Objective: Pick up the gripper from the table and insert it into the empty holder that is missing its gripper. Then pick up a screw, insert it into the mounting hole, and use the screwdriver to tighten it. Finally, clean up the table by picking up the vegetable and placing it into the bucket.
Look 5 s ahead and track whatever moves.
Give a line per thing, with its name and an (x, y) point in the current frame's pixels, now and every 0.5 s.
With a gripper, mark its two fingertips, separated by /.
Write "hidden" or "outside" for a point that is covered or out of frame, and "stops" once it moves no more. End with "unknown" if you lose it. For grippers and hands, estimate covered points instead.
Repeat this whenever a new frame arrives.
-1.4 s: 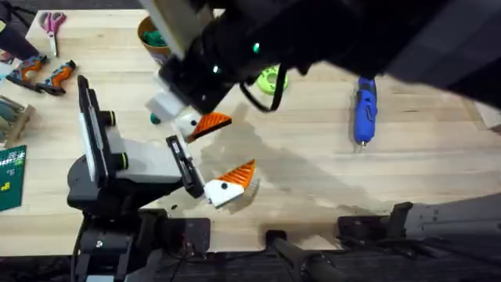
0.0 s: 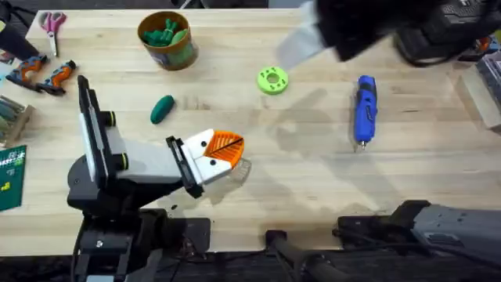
blue electric screwdriver: (366, 110) (366, 110) (366, 110) (366, 110) (366, 110) (366, 110) (366, 110) (366, 109) (385, 102) (364, 90) (327, 73)
right gripper: (280, 67)/(305, 34) (301, 75)/(332, 54) (323, 83)/(359, 74) (344, 91)/(385, 93) (342, 98)/(384, 99) (340, 104)/(383, 105) (344, 103)/(382, 105) (356, 100)/(379, 104) (374, 88)/(401, 95) (353, 74)/(379, 79) (318, 56)/(341, 56)

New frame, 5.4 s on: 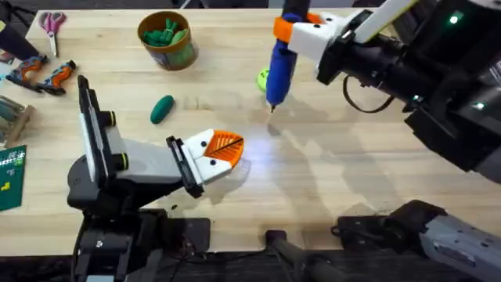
blue electric screwdriver: (287, 45) (267, 35) (231, 52) (196, 68) (178, 71) (178, 73) (178, 75) (176, 71) (160, 43) (240, 30) hidden
right gripper: (276, 26)/(299, 16) (253, 14)/(273, 3) (215, 46)/(234, 21) (177, 78)/(196, 40) (157, 86)/(175, 42) (156, 86)/(176, 44) (157, 87)/(176, 46) (153, 80)/(174, 39) (129, 41)/(157, 0) (210, 23)/(227, 5) (266, 37)/(274, 19)

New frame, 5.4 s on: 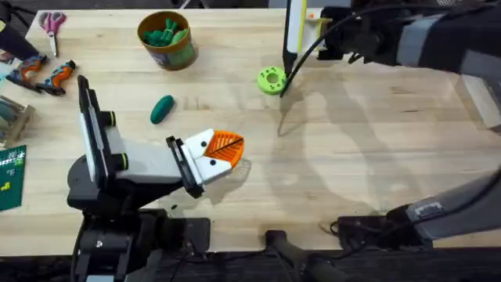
left gripper: (243, 138)/(243, 140) (243, 138)/(243, 140) (241, 136)/(244, 140) (233, 126)/(245, 141) (225, 116)/(247, 141) (214, 107)/(244, 139) (189, 104)/(222, 131) (165, 100)/(201, 123) (151, 100)/(188, 120) (151, 105)/(183, 121) (153, 106)/(174, 117)
right gripper: (312, 49)/(312, 30) (314, 63)/(315, 40) (316, 71)/(322, 36) (333, 68)/(355, 50) (349, 65)/(388, 64) (364, 64)/(417, 77) (374, 71)/(428, 84) (383, 79)/(439, 91) (389, 83)/(446, 96) stops

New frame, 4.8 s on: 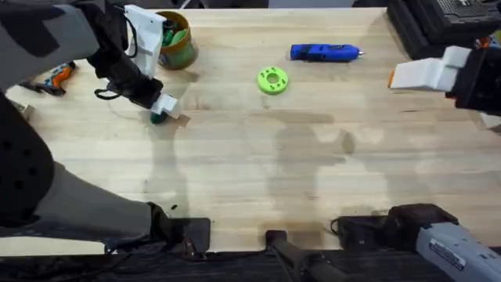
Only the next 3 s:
dark green toy cucumber: (162, 109) (162, 109) (161, 78) (158, 50) (155, 28) (157, 30) (159, 32)
left gripper: (150, 106)/(176, 118) (157, 107)/(170, 114) (155, 78)/(169, 85) (151, 49)/(165, 55) (147, 26)/(163, 31) (145, 25)/(166, 32) (142, 25)/(170, 33)

